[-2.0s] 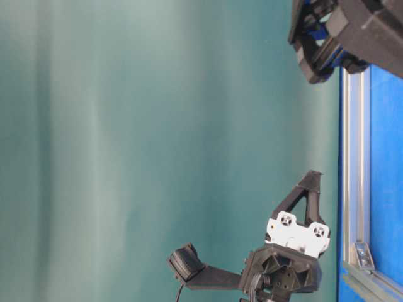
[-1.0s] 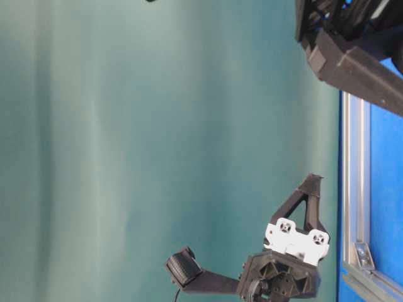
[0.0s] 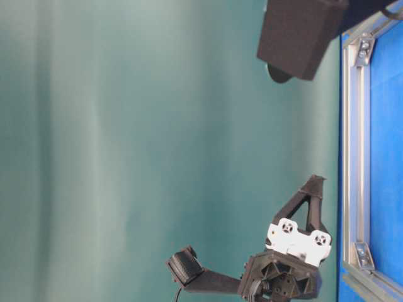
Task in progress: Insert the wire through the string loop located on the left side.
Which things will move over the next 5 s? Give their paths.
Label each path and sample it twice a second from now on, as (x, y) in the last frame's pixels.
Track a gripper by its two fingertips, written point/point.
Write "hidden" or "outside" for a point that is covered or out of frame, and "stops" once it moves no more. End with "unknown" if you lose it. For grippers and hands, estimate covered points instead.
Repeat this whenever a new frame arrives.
left gripper: (321, 177)/(318, 176) (324, 178)/(321, 177) (324, 178)/(322, 177) (326, 179)/(324, 178) (328, 180)/(326, 179) stops

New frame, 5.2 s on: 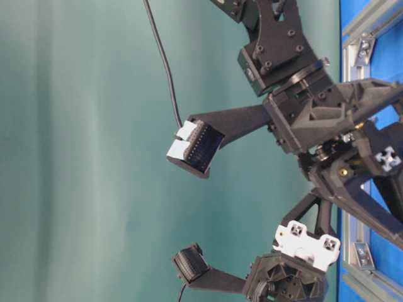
left gripper: (331, 180)/(329, 179) (331, 180)/(329, 179) (331, 180)/(329, 179) (331, 180)/(329, 179) (331, 180)/(329, 179) (331, 180)/(329, 179) (336, 209)/(334, 208) (343, 247)/(341, 245) outside outside outside

